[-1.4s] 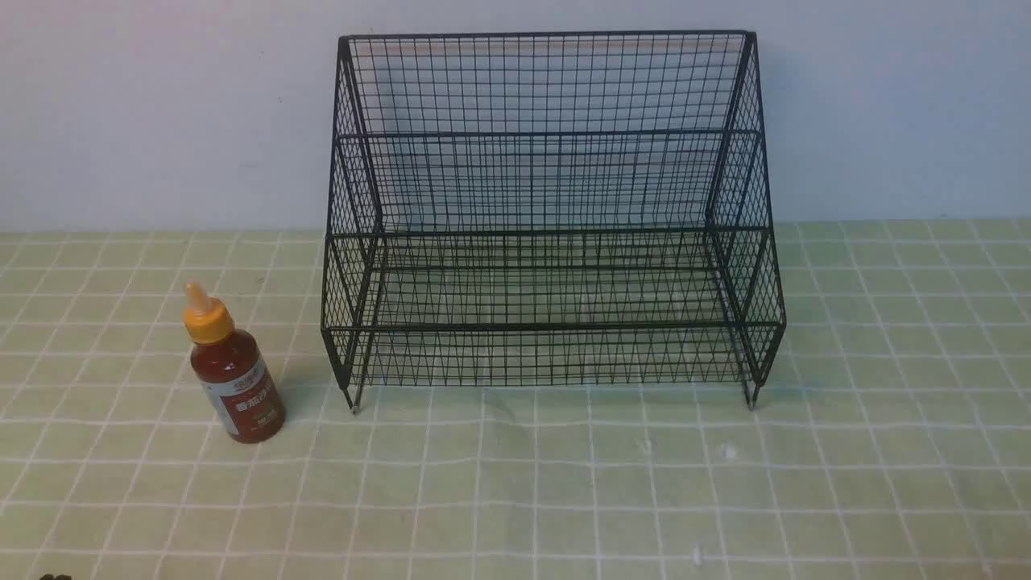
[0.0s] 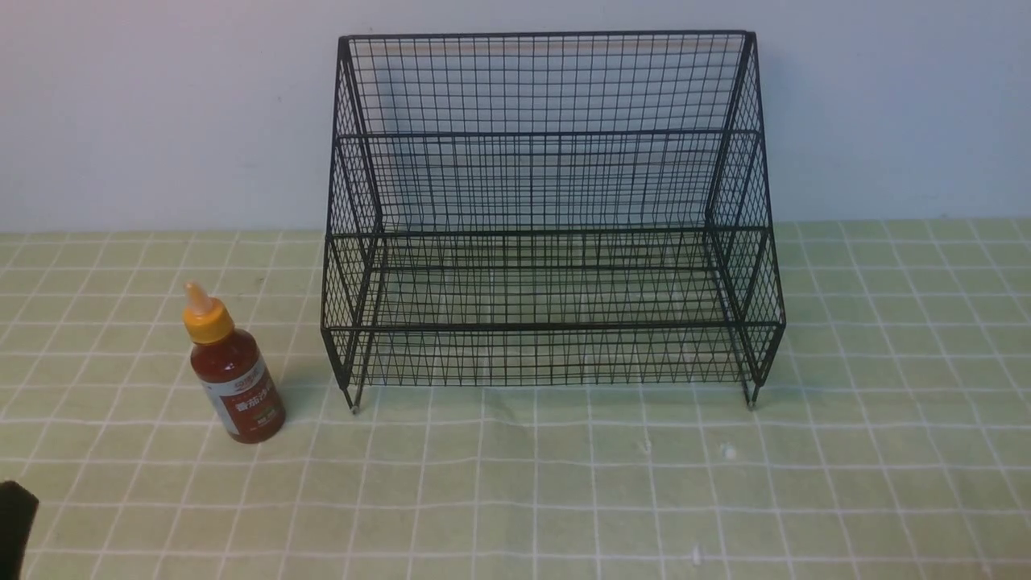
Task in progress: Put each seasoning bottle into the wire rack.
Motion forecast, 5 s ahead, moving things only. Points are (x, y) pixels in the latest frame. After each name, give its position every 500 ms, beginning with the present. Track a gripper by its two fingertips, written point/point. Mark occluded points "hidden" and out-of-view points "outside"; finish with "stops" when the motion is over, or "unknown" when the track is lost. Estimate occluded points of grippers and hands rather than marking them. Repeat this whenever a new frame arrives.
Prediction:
red sauce bottle with yellow cap: (235, 377) (235, 377) (235, 377) (235, 377) (235, 377) (224, 346) (254, 314) (346, 281) (407, 281) (417, 300) (425, 304)
robot's left gripper: (14, 512)/(14, 512) outside (98, 348)/(98, 348) (207, 263)/(208, 263) (151, 284)/(222, 294) (184, 332)/(220, 338) (180, 174)/(224, 177) (361, 163)/(405, 169) (371, 230)/(409, 239) (385, 263)/(426, 275) (366, 188)/(407, 199)

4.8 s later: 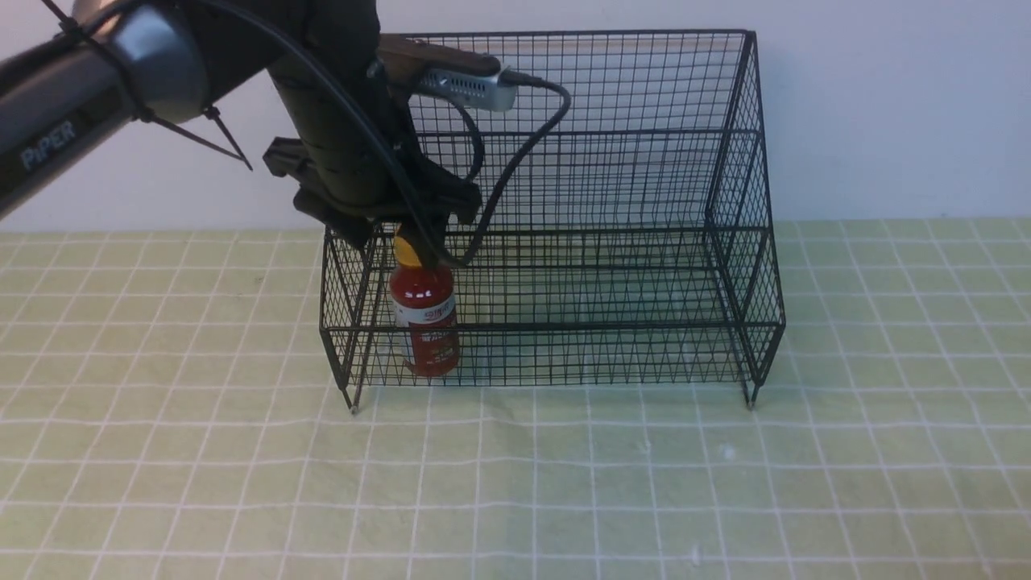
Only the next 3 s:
robot's left gripper: (374, 244)/(433, 260) (267, 15)/(268, 15) outside outside outside outside outside

